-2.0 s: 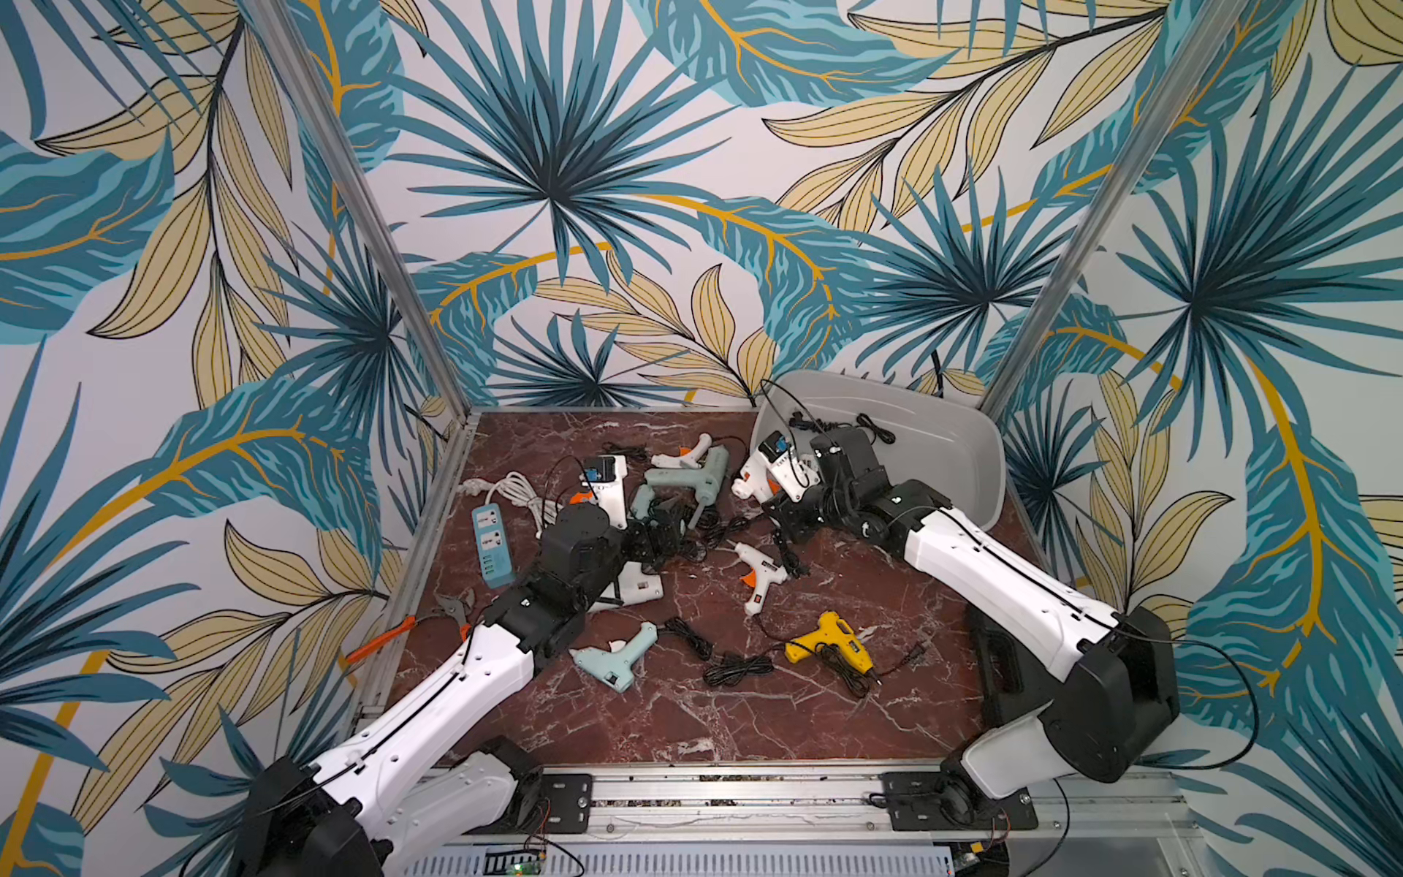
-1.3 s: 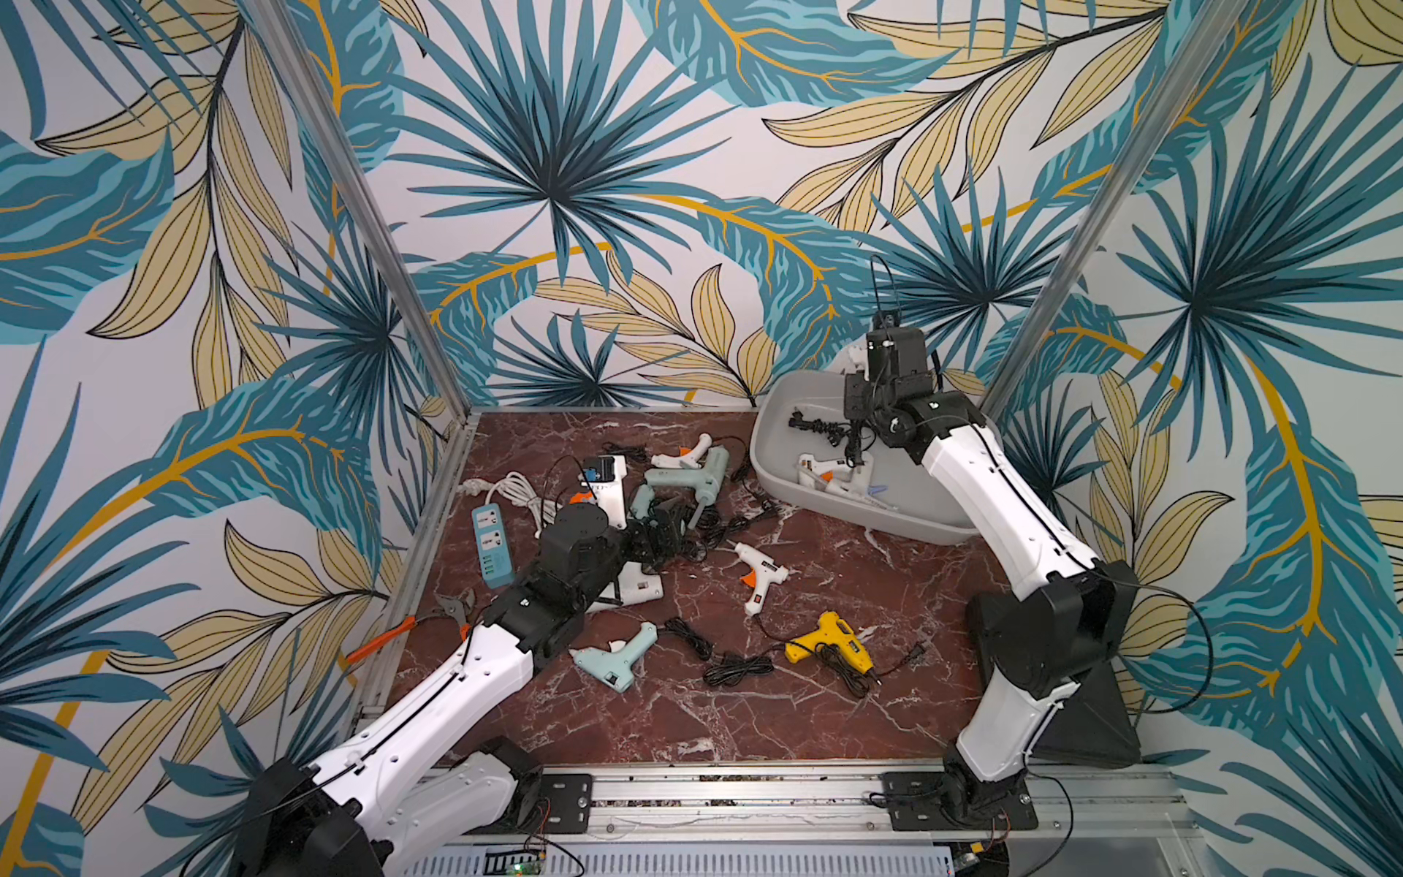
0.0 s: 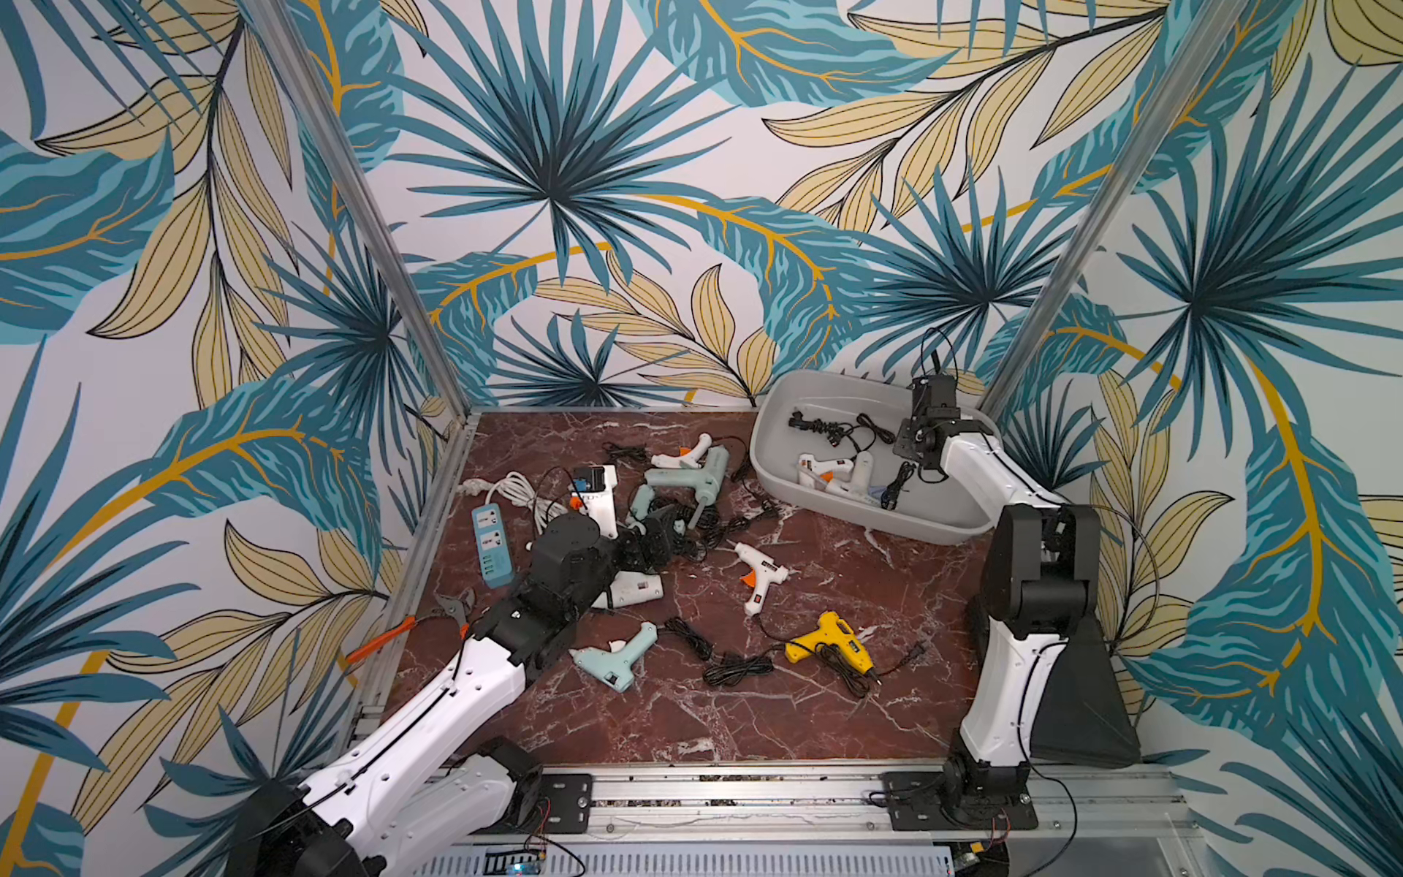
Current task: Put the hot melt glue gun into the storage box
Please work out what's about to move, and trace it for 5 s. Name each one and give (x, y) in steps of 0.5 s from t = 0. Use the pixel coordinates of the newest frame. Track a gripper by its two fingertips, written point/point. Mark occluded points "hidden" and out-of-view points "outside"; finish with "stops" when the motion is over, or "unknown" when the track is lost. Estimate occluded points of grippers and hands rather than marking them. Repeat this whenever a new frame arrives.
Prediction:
small white glue gun with orange trigger: (758, 574) (758, 574) (758, 574) (758, 574) (759, 575) (762, 575) (764, 576) (764, 577) (762, 577) (763, 554) (770, 496)
yellow glue gun: (831, 640) (831, 640) (831, 640) (831, 640) (831, 640) (831, 640) (831, 640) (826, 638) (817, 633) (813, 628) (805, 620)
robot's right gripper: (918, 444)/(929, 447) (917, 461)/(930, 465) (909, 466)/(930, 474) (892, 470)/(921, 479) (775, 512)/(805, 507) (746, 560)/(774, 546) (743, 563)/(767, 550) (753, 555)/(766, 547) (752, 555)/(768, 546) (754, 551)/(768, 544) (766, 504)/(783, 499)

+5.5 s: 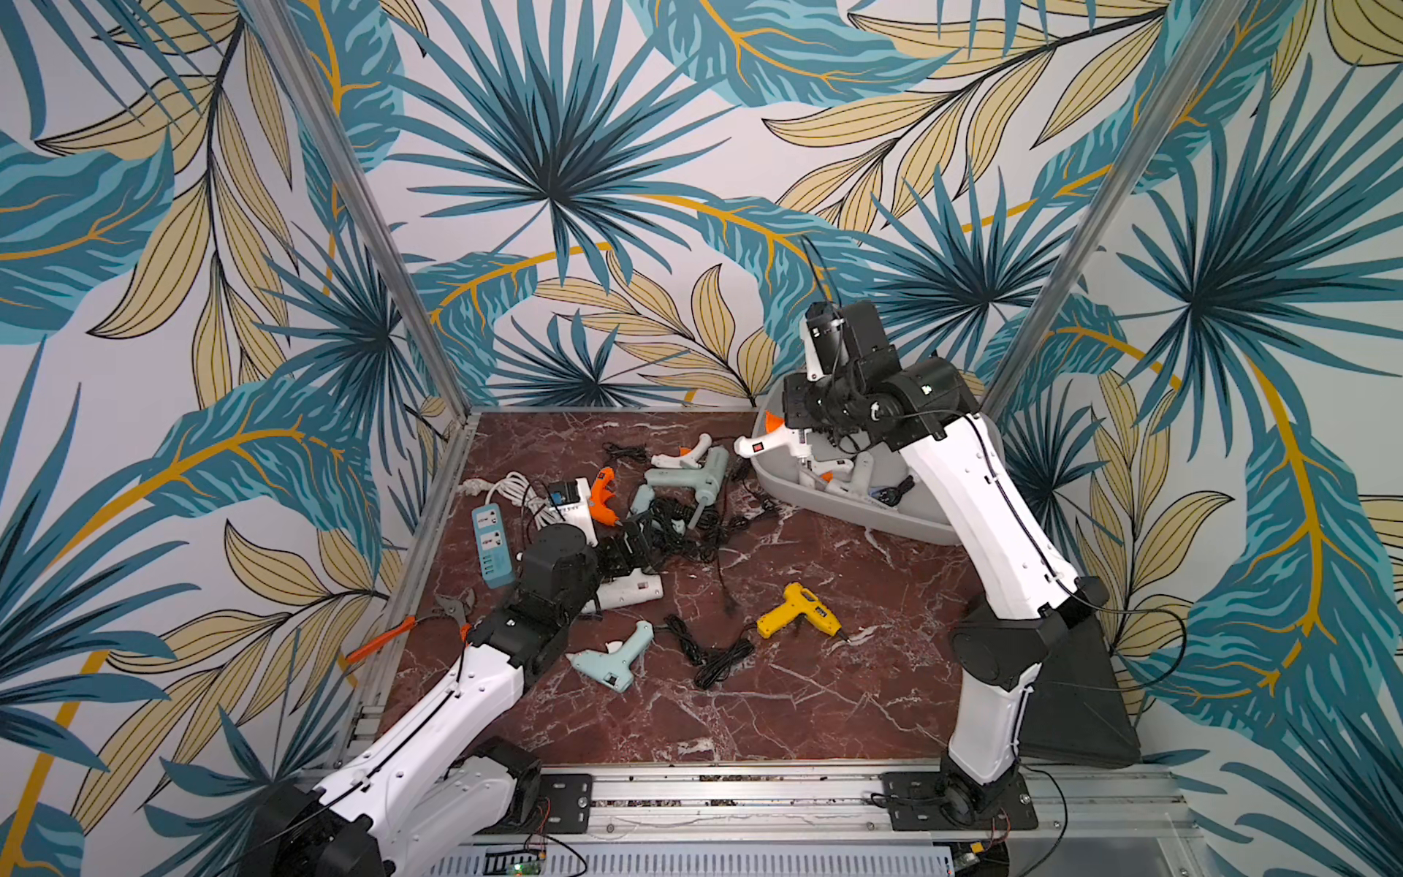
small white glue gun with orange trigger: (776, 438) (850, 371) (892, 320) (866, 340) (848, 422) (844, 454) (854, 467) (861, 471) stops
robot's left gripper: (596, 524)/(648, 515) (596, 524)/(647, 516) (596, 526)/(648, 518) (598, 527)/(649, 519) (600, 528)/(651, 521) (599, 529)/(651, 522) (599, 529)/(651, 522) (599, 529)/(650, 522) (615, 533)/(664, 531) (701, 558)/(741, 578) (756, 598)/(782, 626)
robot's right gripper: (786, 400)/(806, 399) (878, 338)/(899, 345) (941, 294)/(961, 305) (914, 307)/(933, 315) (880, 384)/(897, 389) (892, 420)/(907, 425) (887, 454)/(901, 460) (877, 457)/(902, 468) (859, 450)/(887, 460) (832, 548)/(862, 556) (844, 571)/(875, 582)

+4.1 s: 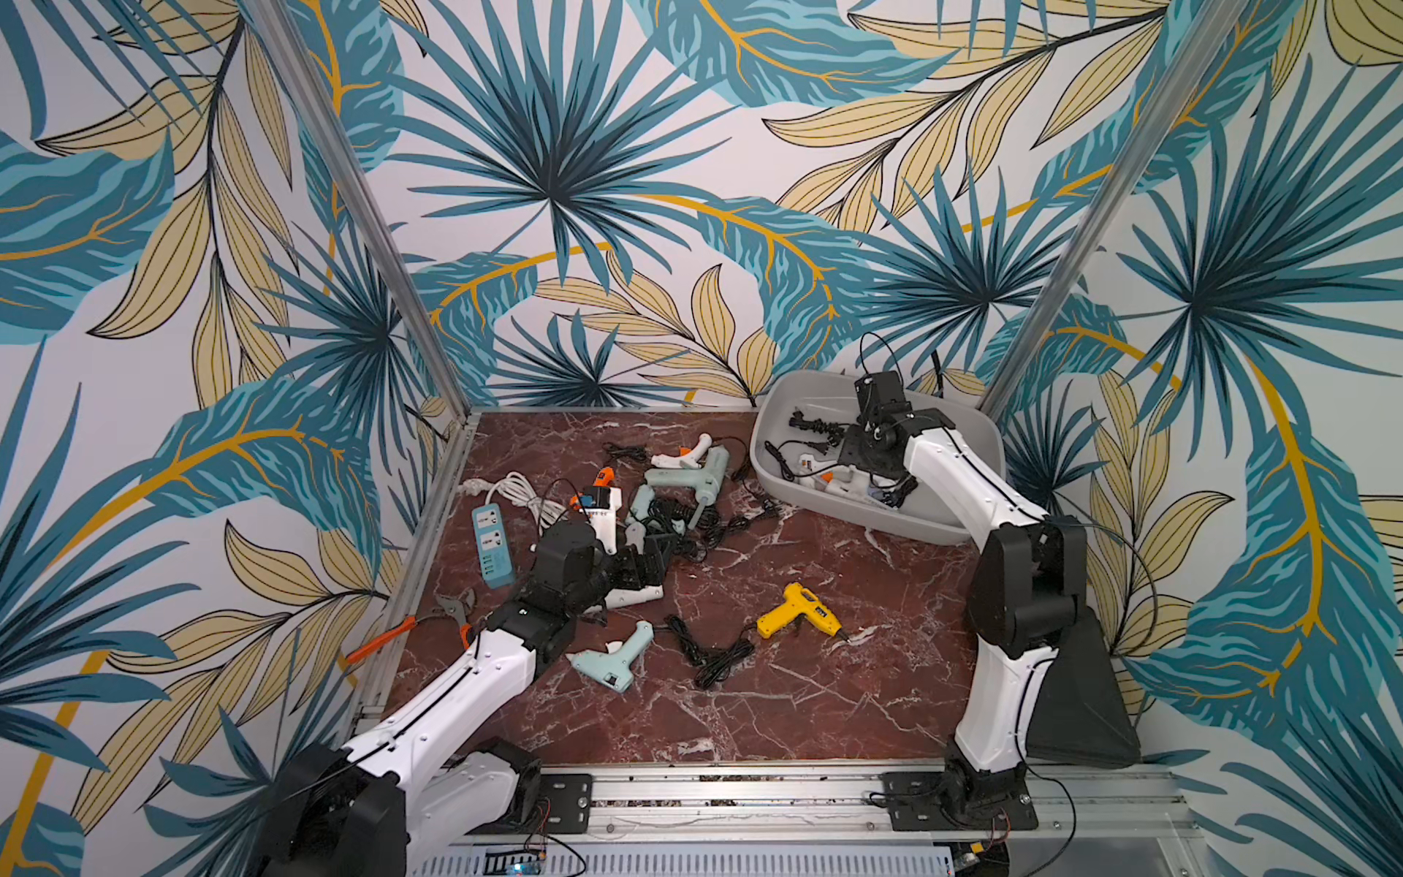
yellow glue gun: (798, 612) (798, 612) (798, 612) (797, 610) (792, 597) (782, 578) (772, 559) (769, 554) (769, 544) (777, 476) (811, 416)
robot's left gripper: (626, 538)/(674, 539) (718, 566)/(753, 589) (752, 605)/(777, 634) (755, 606)/(776, 630) (752, 608)/(765, 622) (735, 580)/(748, 592) (738, 574)/(752, 586) (739, 570)/(753, 581) (741, 564)/(759, 578) (713, 512)/(760, 540) (660, 503)/(715, 526)
robot's right gripper: (850, 455)/(879, 464) (837, 565)/(867, 573) (844, 570)/(875, 581) (837, 570)/(868, 582) (813, 575)/(840, 587) (776, 551)/(798, 568) (770, 546)/(782, 559) (768, 540)/(779, 553) (772, 535)/(780, 543) (782, 475)/(789, 482) (820, 398)/(828, 407)

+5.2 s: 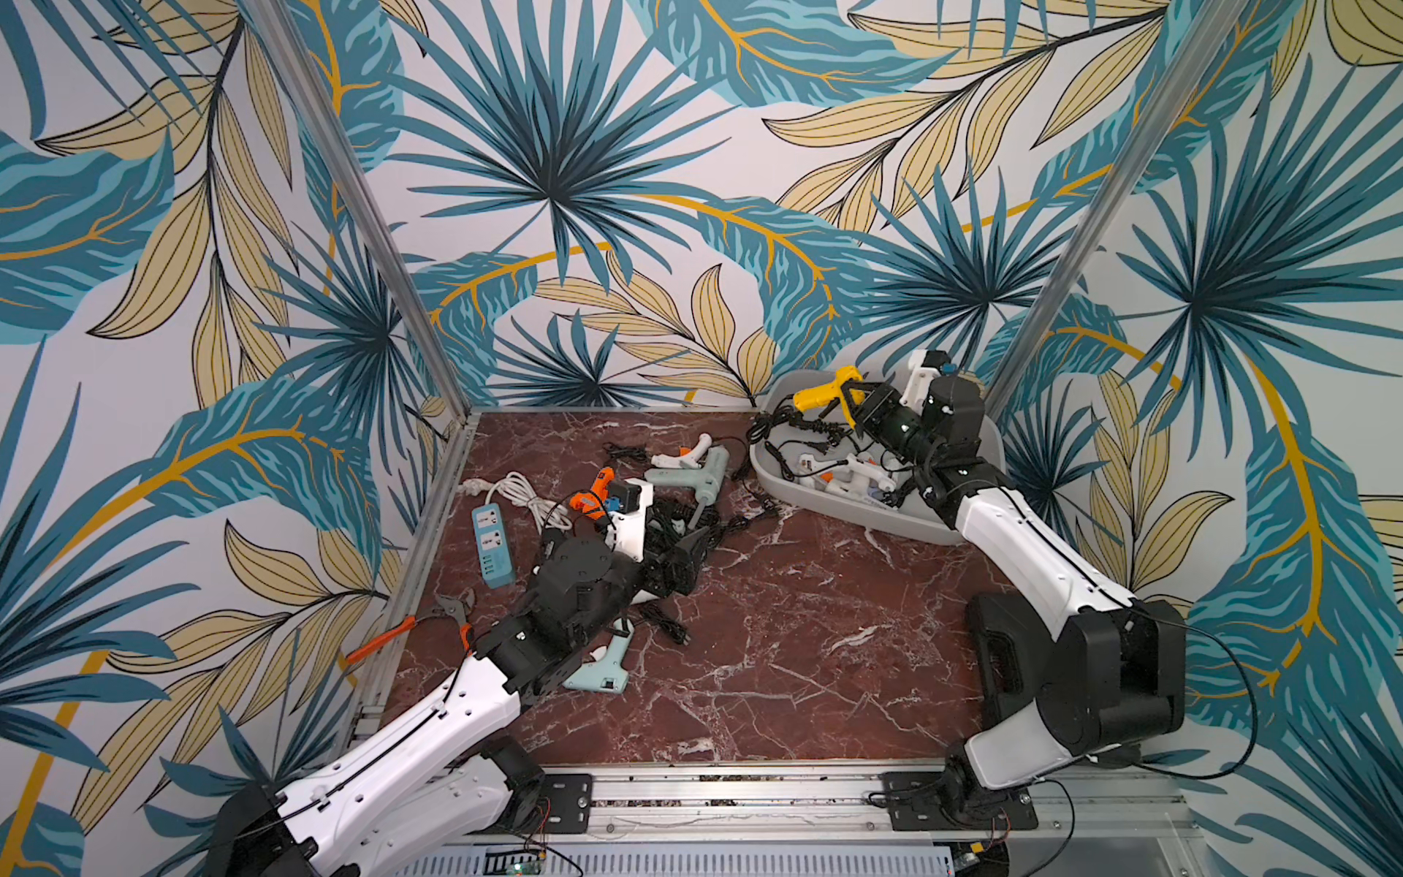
yellow glue gun: (831, 395) (879, 408) (888, 428) (883, 447) stops
small mint glue gun: (601, 664) (601, 664) (601, 664) (601, 664) (601, 664) (601, 664) (600, 666) (600, 669) (618, 652) (655, 611) (671, 584)
robot's left gripper: (651, 511)/(707, 531) (652, 515)/(708, 534) (652, 520)/(708, 538) (649, 522)/(705, 538) (633, 521)/(689, 529) (582, 552)/(638, 543) (598, 621)/(636, 613) (606, 646)/(640, 643) (621, 639)/(639, 638) (661, 584)/(676, 582) (691, 510)/(702, 503)
robot's right gripper: (844, 386)/(852, 395) (890, 399)/(895, 410) (901, 421)/(904, 432) (902, 434)/(910, 455) (911, 439)/(930, 470) (897, 474)/(923, 501) (853, 506)/(890, 524) (877, 503)/(918, 524) (879, 500)/(926, 528) (854, 489)/(890, 511) (779, 518)/(807, 521)

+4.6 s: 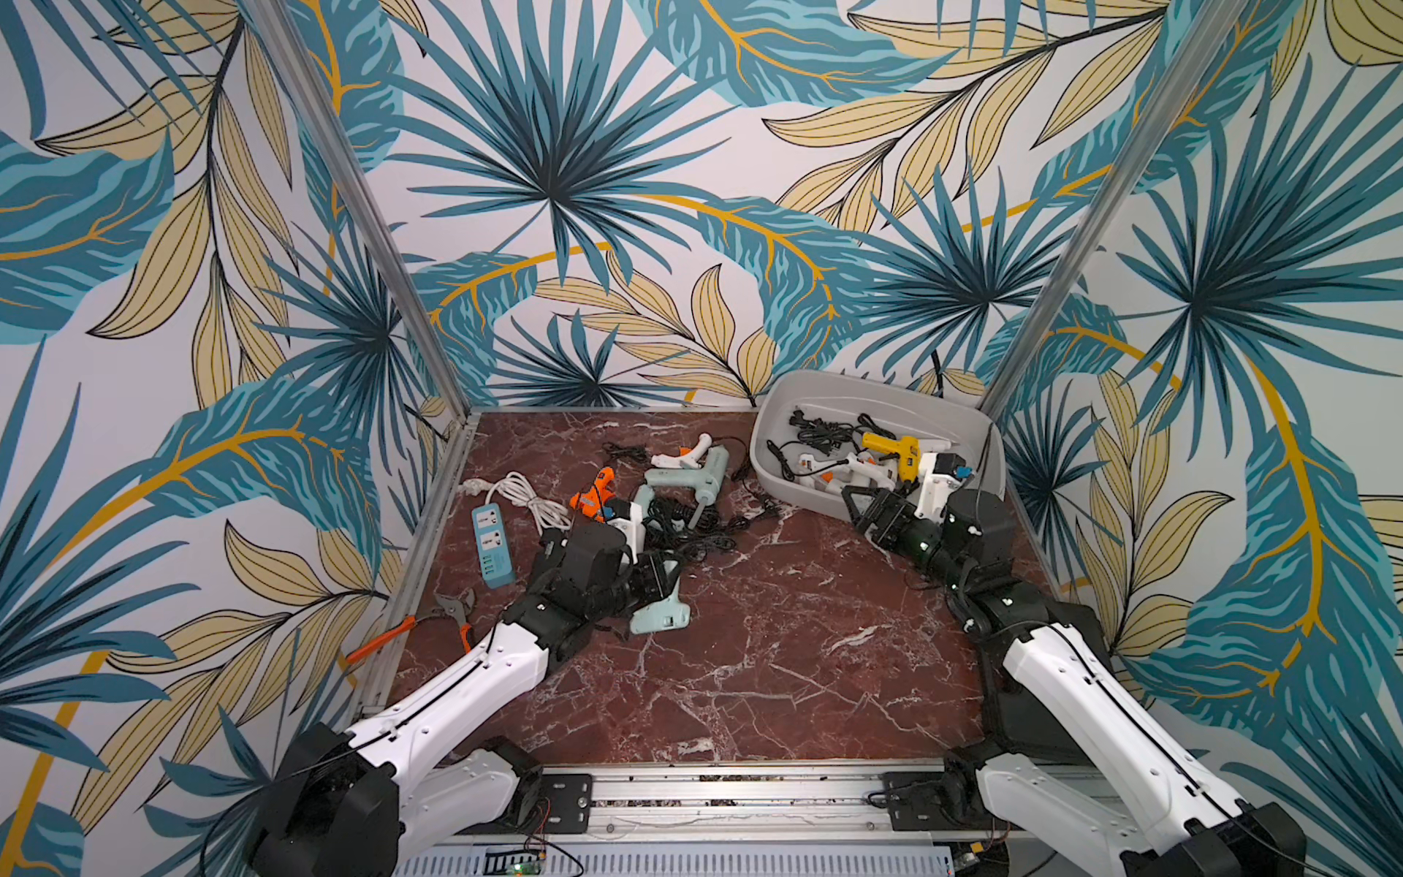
small mint glue gun: (662, 603) (674, 579) (686, 556) (696, 536) (716, 513) (764, 457) (798, 427) (799, 457) (803, 461) (808, 463) (813, 466)
robot's left gripper: (668, 565)/(683, 562) (693, 509)/(704, 502) (697, 500)/(707, 492) (695, 498)/(705, 490) (697, 489)/(707, 480) (655, 467)/(686, 447) (595, 500)/(640, 478) (580, 519)/(627, 496) (578, 522)/(625, 498) (567, 532)/(617, 510) (565, 529)/(619, 513)
robot's right gripper: (845, 490)/(877, 508) (759, 522)/(788, 522) (695, 533)/(724, 523) (696, 538)/(719, 530) (702, 527)/(714, 523) (776, 466)/(792, 464) (820, 416)/(834, 413) (811, 439)/(822, 433) (815, 456)/(826, 448) (788, 469)/(818, 453) (766, 447)/(793, 442)

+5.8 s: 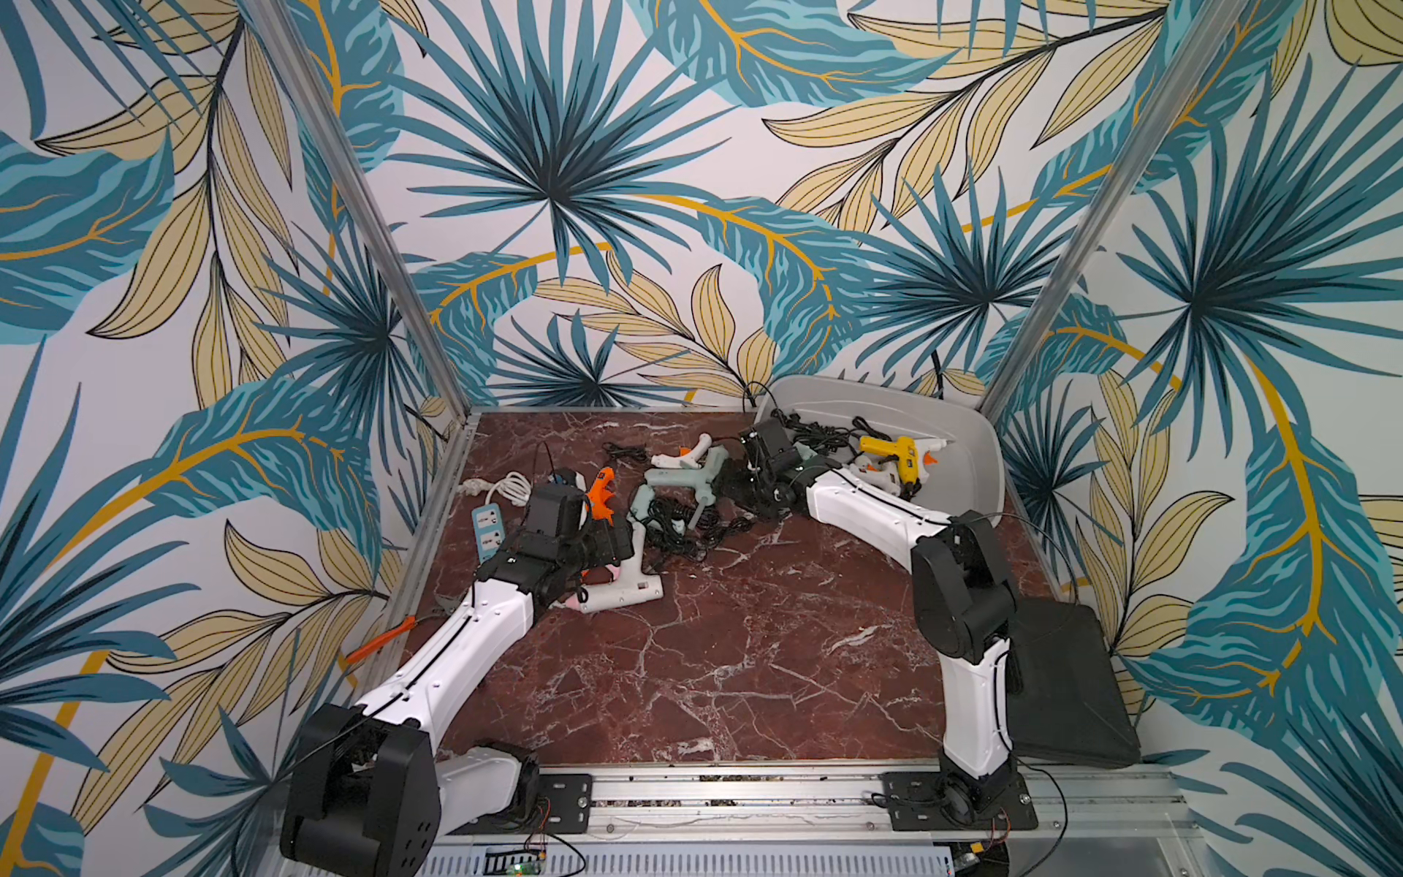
large mint glue gun: (695, 478) (695, 478) (691, 478) (680, 471) (672, 468) (663, 456) (668, 439) (676, 420) (709, 369) (812, 309) (855, 307)
large white glue gun: (627, 581) (627, 581) (627, 581) (627, 581) (623, 587) (623, 589) (619, 605) (618, 623) stops
robot's left gripper: (579, 539)/(630, 527) (574, 543)/(627, 530) (573, 544)/(626, 532) (572, 545)/(625, 532) (566, 544)/(620, 530) (558, 540)/(613, 526) stops
robot's right gripper: (713, 484)/(743, 499) (702, 474)/(728, 494) (691, 469)/(714, 490) (686, 463)/(699, 477) (679, 466)/(691, 477) (668, 447)/(680, 453) (676, 429)/(689, 432) (684, 414)/(700, 417) (704, 366)/(724, 369) (815, 289)/(838, 299) (868, 292)/(893, 304)

